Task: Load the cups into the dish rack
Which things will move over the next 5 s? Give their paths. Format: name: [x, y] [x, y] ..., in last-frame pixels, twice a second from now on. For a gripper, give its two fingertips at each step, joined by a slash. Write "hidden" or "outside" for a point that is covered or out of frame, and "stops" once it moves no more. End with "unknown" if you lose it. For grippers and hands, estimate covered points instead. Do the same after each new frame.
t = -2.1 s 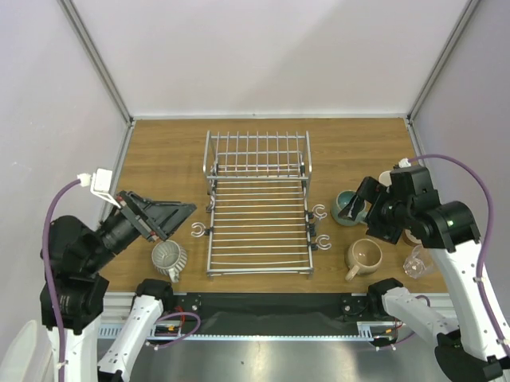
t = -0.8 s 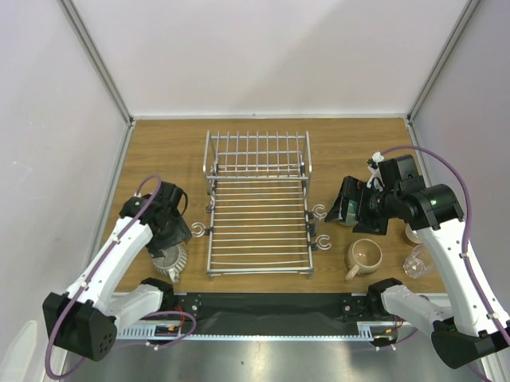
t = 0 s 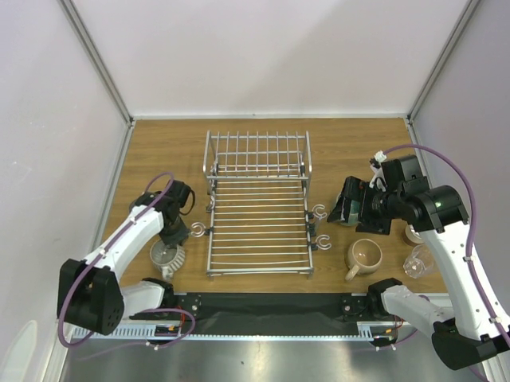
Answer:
striped ribbed mug: [167, 257] [161, 243] [198, 207] [211, 157] [214, 147] [216, 152] [223, 174] [244, 212] [237, 231] [234, 216] [236, 209]
robot's left gripper: [176, 247]/[179, 245] [174, 228]/[174, 228] [200, 192]/[200, 192] [201, 141]/[201, 141] [202, 142]/[202, 142] [202, 140]/[202, 140] [211, 177]/[203, 168] [166, 216]/[185, 203] [157, 227]/[177, 215] [153, 227]/[173, 219] [153, 227]/[172, 220]
robot's right gripper: [329, 219]/[356, 228] [324, 217]/[349, 225] [283, 199]/[296, 201] [244, 192]/[251, 193] [224, 182]/[229, 184] [221, 177]/[222, 177] [235, 195]/[238, 195] [250, 249]/[254, 246] [251, 248]/[255, 246] [245, 235]/[249, 234] [246, 229]/[250, 227]

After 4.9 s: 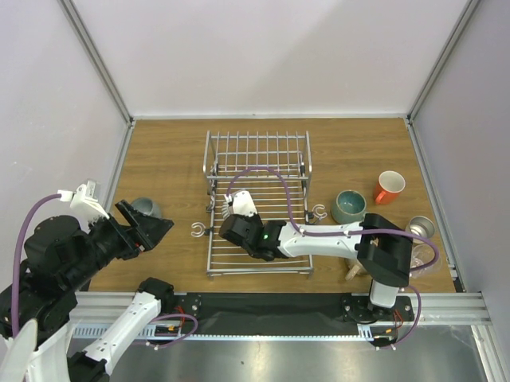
teal green mug: [351, 208] [351, 208] [351, 208] [351, 208] [351, 208] [351, 208] [351, 208] [351, 208] [351, 208] [349, 203] [346, 168]
robot's left gripper: [153, 227]/[172, 220] [153, 228]/[172, 221] [153, 228]/[172, 221] [155, 228]/[174, 221] [171, 229]/[188, 220] [184, 221]/[200, 213] [186, 218]/[200, 214] [190, 221]/[204, 219] [196, 222]/[209, 222] [195, 221]/[210, 221] [200, 207]/[215, 205]
robot's right gripper: [248, 229]/[251, 227] [244, 228]/[247, 227] [235, 223]/[245, 218] [240, 231]/[256, 224] [325, 201]/[341, 203] [356, 203]/[373, 212] [355, 205]/[371, 210] [353, 193]/[369, 194] [352, 195]/[366, 194] [358, 198]/[360, 197] [369, 169]/[369, 169]

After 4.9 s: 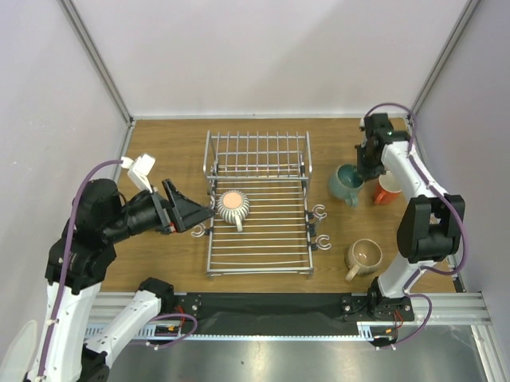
teal green mug: [347, 183] [341, 109] [272, 118] [255, 121] [264, 162] [271, 228] [279, 230] [285, 217] [288, 205] stops
robot's left gripper: [198, 212]/[214, 210] [217, 177]/[225, 179] [257, 157]/[265, 160] [261, 153]/[263, 154] [260, 185]/[263, 186] [258, 248]/[262, 251] [270, 249]/[273, 252] [273, 232]/[277, 233] [278, 220]/[282, 221] [273, 213]/[291, 219] [259, 216]/[277, 226]
robot's right gripper: [364, 180]/[364, 180] [359, 117]/[359, 117] [275, 127]/[275, 127] [261, 129]/[261, 129] [299, 132]/[312, 146] [361, 167]/[381, 183] [362, 176]/[383, 191] [362, 179]/[382, 193] [361, 201]/[381, 216] [361, 222]/[381, 236] [352, 235]/[369, 246]

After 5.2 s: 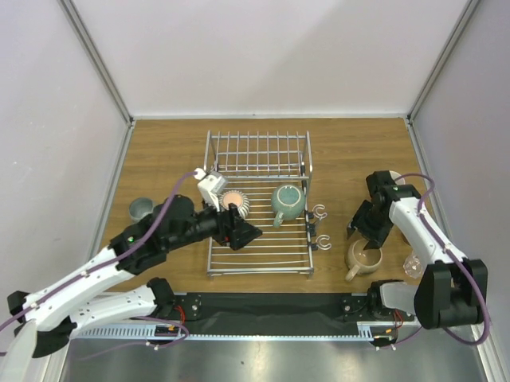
striped ribbed mug: [233, 208] [233, 208] [233, 208] [233, 208] [233, 208] [233, 208] [234, 205] [236, 201] [238, 197] [241, 191] [242, 185]
beige mug: [363, 258] [355, 216] [345, 168] [305, 131] [281, 137] [248, 178] [228, 215] [228, 222] [230, 221] [232, 217] [232, 212]
robot's left gripper: [245, 221]/[262, 230] [231, 198]/[250, 203] [266, 179]/[279, 182] [287, 166]/[300, 167] [290, 159]/[292, 159] [241, 203]/[245, 204] [214, 241]/[219, 242] [219, 244]/[224, 244] [224, 242]/[228, 243] [228, 232]/[233, 233] [226, 227]/[230, 227]
robot's right gripper: [350, 238]/[364, 248] [358, 237]/[358, 237] [342, 152]/[342, 152] [309, 116]/[309, 116] [300, 116]/[299, 116] [330, 140]/[335, 160] [335, 163]/[343, 183] [342, 164]/[350, 185] [343, 170]/[350, 190] stops

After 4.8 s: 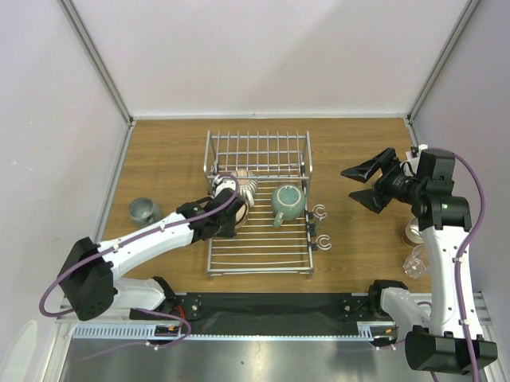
grey-blue mug: [146, 213] [146, 213] [146, 213] hidden [146, 213] [146, 213] [146, 213] [143, 196] [137, 152] [184, 138] [216, 136]
robot's left gripper: [226, 228]/[230, 229] [227, 226]/[231, 226] [217, 222]/[239, 223] [201, 221]/[220, 222] [157, 189]/[183, 180] [137, 189]/[156, 174] [140, 203]/[154, 192] [151, 204]/[153, 203] [142, 140]/[144, 137] [182, 117]/[182, 116] [212, 126]/[210, 125]
robot's right gripper: [343, 173]/[351, 193] [342, 174]/[351, 195] [343, 176]/[353, 197] [347, 174]/[359, 194] [333, 178]/[347, 196] [314, 185]/[329, 200] [323, 181]/[339, 196] [326, 180]/[342, 194] [323, 177]/[338, 192] [276, 170]/[285, 173] [244, 176]/[246, 171]

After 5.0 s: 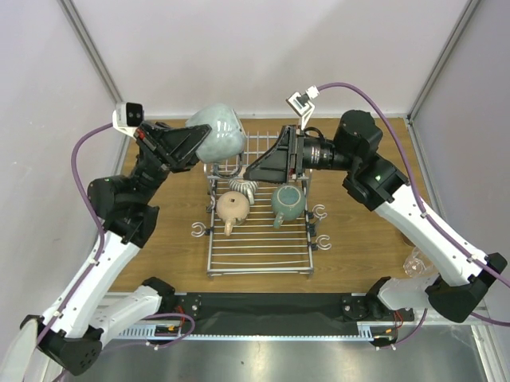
teal green mug: [288, 204] [288, 204] [288, 204] [288, 204] [286, 199] [285, 191] [284, 186] stops
grey-blue mug: [217, 136] [227, 138] [271, 166] [293, 213] [290, 222] [292, 217] [291, 216] stops
robot's left gripper: [212, 125]/[210, 125] [220, 126]/[218, 126] [212, 172]/[221, 166] [194, 192]/[212, 186] [195, 191]/[213, 185] [196, 192]/[214, 187] [196, 193]/[214, 187] [196, 193]/[214, 188] [200, 191]/[218, 185] [203, 189]/[222, 183] [203, 195]/[222, 189]
robot's right gripper: [243, 175]/[245, 170] [225, 171]/[225, 170] [267, 186]/[271, 186] [298, 246]/[303, 245] [296, 243]/[300, 242] [296, 238]/[300, 237] [295, 234]/[299, 233] [287, 232]/[302, 228] [297, 230]/[313, 228] [368, 206]/[382, 213] [394, 180]/[410, 194]

